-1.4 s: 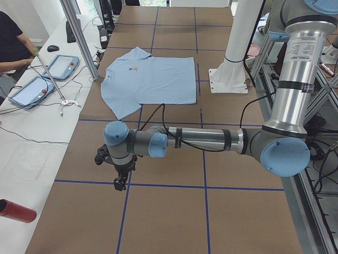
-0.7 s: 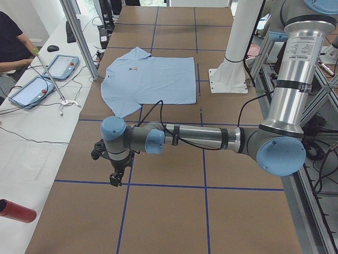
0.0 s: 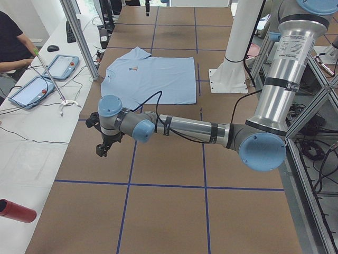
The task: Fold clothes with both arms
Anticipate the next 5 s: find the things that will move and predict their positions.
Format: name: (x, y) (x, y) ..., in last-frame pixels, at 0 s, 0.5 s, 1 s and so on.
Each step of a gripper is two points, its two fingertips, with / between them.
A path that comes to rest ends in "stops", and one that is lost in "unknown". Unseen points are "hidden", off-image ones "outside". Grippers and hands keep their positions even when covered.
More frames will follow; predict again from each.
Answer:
robot's left gripper: (105, 154)/(119, 142) (107, 146)/(120, 134) (106, 140)/(119, 128) (105, 136)/(118, 125) (104, 135)/(117, 124) (104, 134)/(117, 123) (104, 135)/(117, 123) (103, 135)/(116, 123) (101, 135)/(114, 124) (101, 126)/(112, 115) (117, 114)/(121, 102)
robot's right gripper: (148, 18)/(147, 15) (140, 36)/(139, 31) (139, 46)/(137, 41) (139, 50)/(138, 45) (139, 50)/(139, 48) (137, 49)/(137, 49) (136, 53)/(136, 53) (131, 63)/(131, 63) (127, 65)/(127, 63) (126, 66)/(127, 60) (135, 59)/(136, 53)

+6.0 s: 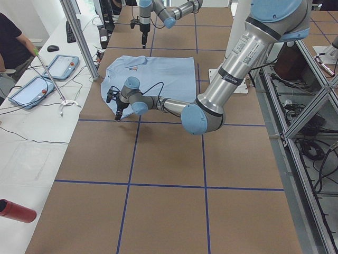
robot's left gripper: (116, 119)/(118, 108) (117, 121)/(119, 112) (118, 120)/(119, 114) (118, 118)/(119, 114) (119, 114)/(119, 114) (122, 94)/(122, 94) (126, 81)/(126, 81) (126, 81)/(126, 80) (127, 85)/(128, 77) (137, 92)/(139, 82) (146, 94)/(149, 83)
robot's right gripper: (145, 49)/(146, 44) (145, 49)/(146, 44) (144, 49)/(146, 44) (144, 49)/(146, 44) (144, 49)/(146, 44) (144, 49)/(146, 44) (145, 49)/(147, 43) (146, 49)/(147, 43) (148, 49)/(150, 43) (163, 50)/(164, 45) (181, 51)/(181, 46)

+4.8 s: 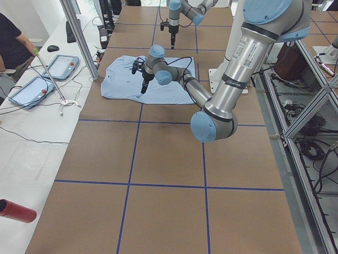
robot's left gripper: (143, 93)/(146, 83) (148, 94)/(151, 83) (148, 93)/(151, 83) (148, 94)/(151, 83) (148, 94)/(151, 84) (148, 95)/(151, 84) (148, 96)/(151, 85) (167, 96)/(165, 85) (191, 101)/(186, 92) (195, 104)/(190, 97) (195, 104)/(192, 100)
robot's right gripper: (175, 50)/(175, 45) (191, 57)/(191, 52) (195, 62)/(195, 56) (192, 62)/(193, 57) (192, 62)/(193, 58) (193, 61)/(193, 60) (192, 60)/(192, 60) (191, 58)/(191, 58) (190, 56)/(190, 56) stops

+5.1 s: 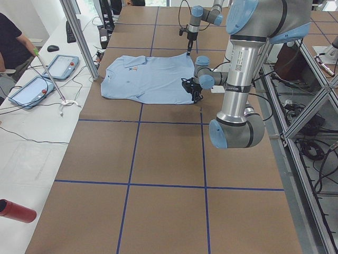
light blue t-shirt: (150, 79) (155, 79) (160, 79) (164, 78) (161, 79) (155, 80) (149, 81) (146, 82) (143, 82) stops
robot's left gripper: (195, 103)/(193, 101) (194, 100)/(194, 100) (199, 94)/(199, 94) (211, 86)/(211, 86) (202, 84)/(202, 84) (176, 86)/(176, 86) (149, 90)/(149, 90) (126, 94)/(126, 94) (120, 99)/(120, 99) (120, 98)/(120, 98) (123, 99)/(122, 97)
robot's right gripper: (188, 56)/(189, 56) (188, 55)/(188, 55) (194, 51)/(194, 51) (203, 46)/(203, 46) (192, 45)/(192, 45) (169, 44)/(169, 44) (152, 44)/(152, 44) (138, 49)/(138, 49) (134, 53)/(134, 53) (132, 53)/(133, 53) (137, 54)/(138, 54)

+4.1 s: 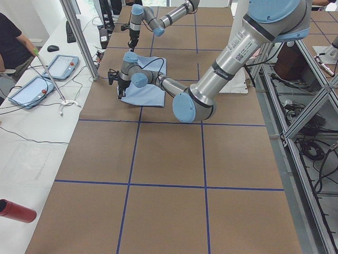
light blue t-shirt: (143, 82) (143, 82) (143, 82) (143, 82) (143, 82) (143, 82) (143, 82) (146, 80) (164, 71) (175, 66) (180, 65)
robot's left gripper: (120, 99)/(120, 99) (121, 98)/(121, 98) (123, 99)/(122, 96) (125, 100)/(124, 90) (128, 96)/(127, 87) (128, 96)/(127, 86) (128, 97)/(127, 87) (128, 97)/(127, 87) (129, 95)/(128, 85) (134, 93)/(133, 83) (147, 90)/(145, 80)
robot's right gripper: (133, 53)/(133, 53) (133, 53)/(133, 53) (137, 55)/(138, 54) (141, 55)/(145, 52) (160, 58)/(162, 54) (164, 61)/(165, 58) (163, 60)/(164, 59) (165, 59)/(165, 59) (185, 53)/(185, 53) (207, 49)/(207, 49) (206, 49)/(206, 47)

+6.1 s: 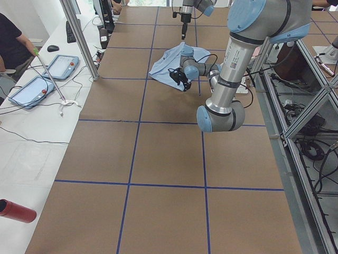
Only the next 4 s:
light blue t-shirt: (180, 65) (179, 65) (178, 66) (173, 71) (167, 75) (161, 77) (155, 79) stops
robot's left gripper: (185, 91)/(178, 85) (182, 90)/(180, 88) (177, 89)/(177, 89) (159, 94)/(159, 94) (136, 94)/(136, 94) (122, 88)/(122, 88) (118, 89)/(118, 83) (123, 92)/(123, 82) (130, 89)/(130, 79)
robot's right gripper: (183, 41)/(184, 39) (183, 40)/(184, 38) (182, 40)/(183, 38) (182, 40)/(183, 38) (181, 40)/(182, 38) (180, 41)/(181, 39) (177, 45)/(178, 42) (174, 54)/(175, 50) (180, 71)/(178, 63)

